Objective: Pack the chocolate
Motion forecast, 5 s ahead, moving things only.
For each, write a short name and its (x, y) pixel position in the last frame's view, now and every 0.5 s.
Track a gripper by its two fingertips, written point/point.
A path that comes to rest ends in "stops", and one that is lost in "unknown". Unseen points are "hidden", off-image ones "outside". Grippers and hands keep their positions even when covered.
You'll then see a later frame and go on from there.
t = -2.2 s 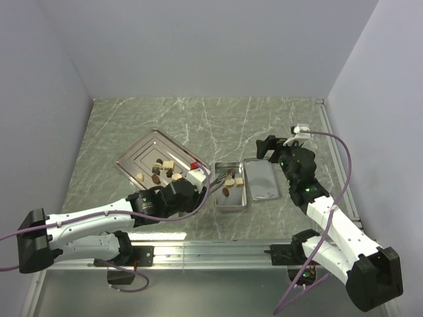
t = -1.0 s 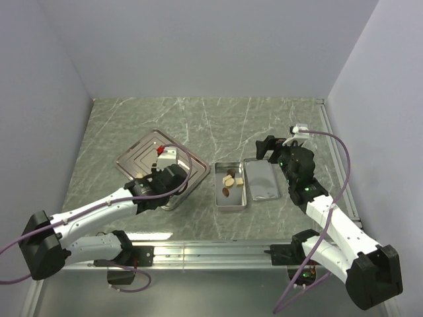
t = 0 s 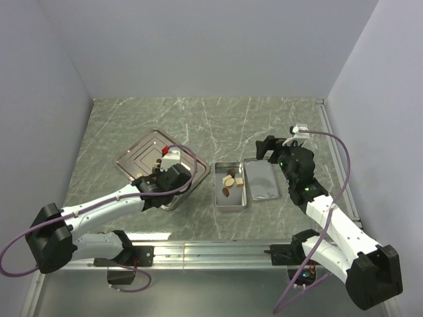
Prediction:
metal tongs: (172, 175) (175, 175) (178, 174) (194, 173) (211, 176) (211, 180) (197, 178) (182, 185) (171, 191) (172, 193) (175, 194)
robot's left gripper: (166, 183)/(173, 183) (168, 183)/(175, 184) (170, 180)/(174, 180) (190, 182)/(195, 184) (202, 189)/(206, 191) (201, 191)/(208, 195) (182, 184)/(190, 185) (165, 192)/(174, 192) (163, 196)/(172, 195) (166, 198)/(175, 198) (165, 199)/(175, 199)

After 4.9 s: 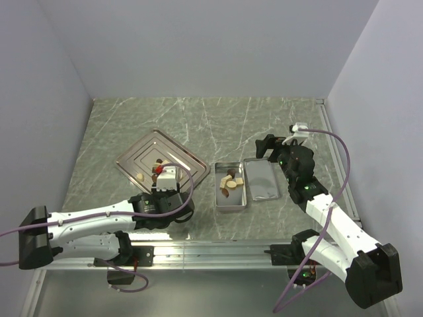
metal tongs: (173, 194) (178, 194) (180, 192) (181, 190) (189, 180) (211, 174) (211, 178) (191, 168) (163, 170) (162, 176) (165, 180)
round white chocolate: (176, 177) hidden hidden hidden hidden hidden (230, 180) stops
robot's left gripper: (165, 198)/(175, 198) (168, 199)/(178, 199) (171, 198)/(179, 199) (173, 198)/(177, 198) (183, 189)/(187, 190) (202, 187)/(206, 189) (202, 188)/(208, 192) (182, 176)/(189, 178) (159, 181)/(166, 180) (158, 187)/(166, 185) (158, 192)/(167, 190)

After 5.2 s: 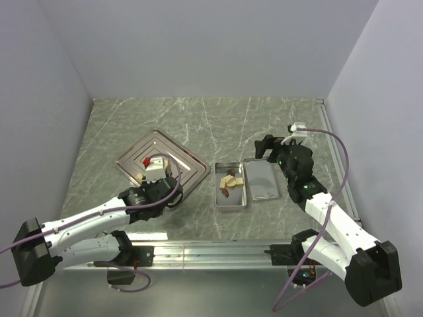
metal tongs: (167, 182) (168, 181) (169, 180) (171, 181) (173, 182) (174, 185) (174, 185) (174, 187) (175, 194) (176, 197) (176, 197)
robot's left gripper: (158, 192)/(167, 190) (161, 192)/(167, 191) (164, 190)/(168, 190) (163, 191)/(174, 190) (164, 193)/(173, 193) (167, 196)/(173, 196) (169, 191)/(175, 191) (168, 194)/(177, 194) (166, 199)/(175, 199) (167, 202)/(176, 203) (169, 201)/(178, 202)

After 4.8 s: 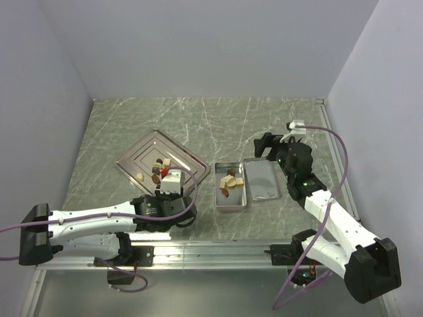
metal tongs: (176, 197) (176, 197) (178, 196) (178, 195) (180, 190) (200, 178) (210, 180) (205, 174) (163, 164) (161, 165) (161, 167)
dark chocolate piece: hidden hidden hidden hidden hidden (216, 162) (223, 170) stops
robot's left gripper: (168, 201)/(178, 202) (170, 200)/(180, 201) (171, 200)/(179, 201) (172, 199)/(179, 199) (173, 196)/(179, 196) (188, 184)/(193, 186) (197, 190)/(204, 193) (190, 182)/(199, 185) (155, 173)/(165, 172) stops

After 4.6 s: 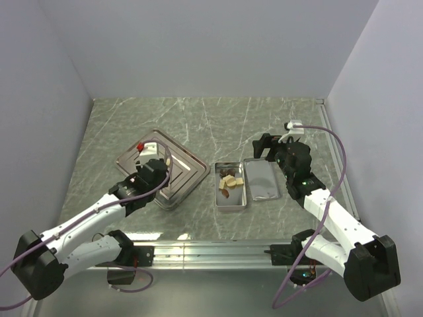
metal tongs: (161, 165) (162, 167) (163, 168) (166, 169) (173, 171) (179, 172) (181, 173) (189, 172) (205, 175) (213, 178) (211, 176)
white chocolate block: (167, 162) hidden hidden hidden hidden hidden hidden hidden hidden (231, 182) (233, 192)
robot's left gripper: (153, 175)/(163, 174) (155, 175)/(166, 175) (157, 178)/(165, 178) (159, 180)/(167, 180) (165, 180)/(173, 181) (167, 182)/(174, 183) (168, 183)/(174, 184) (174, 179)/(180, 180) (199, 187)/(204, 189) (203, 188)/(212, 193) (199, 184)/(206, 189)

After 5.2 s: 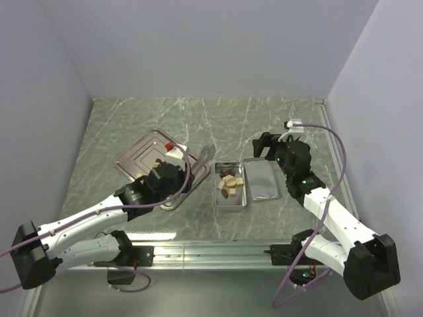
metal tongs: (197, 165) (167, 161) (155, 165) (157, 168) (161, 169) (162, 169) (164, 168) (165, 167) (166, 163) (169, 162) (173, 163)
robot's left gripper: (186, 174)/(194, 176) (153, 168)/(161, 168) (148, 177)/(158, 175) (147, 181)/(157, 179) (151, 182)/(163, 180) (153, 182)/(164, 181) (156, 184)/(165, 183) (157, 181)/(164, 181) (158, 177)/(165, 177) stops

